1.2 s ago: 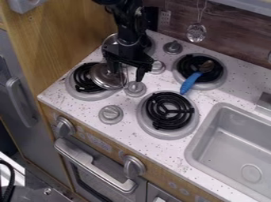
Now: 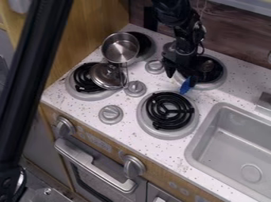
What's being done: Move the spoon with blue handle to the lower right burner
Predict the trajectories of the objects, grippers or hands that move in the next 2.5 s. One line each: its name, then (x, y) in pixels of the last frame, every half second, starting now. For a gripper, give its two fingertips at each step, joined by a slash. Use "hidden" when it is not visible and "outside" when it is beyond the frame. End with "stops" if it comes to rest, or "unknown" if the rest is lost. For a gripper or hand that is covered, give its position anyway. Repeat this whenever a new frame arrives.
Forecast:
spoon with blue handle: (197, 75) (197, 75) (196, 75) (186, 81) (171, 92) (164, 105)
black robot gripper: (170, 78)/(192, 87) (172, 83)/(191, 92) (176, 89)/(190, 96) (167, 97)/(181, 104) (150, 108)/(164, 116) (144, 120)/(157, 128)

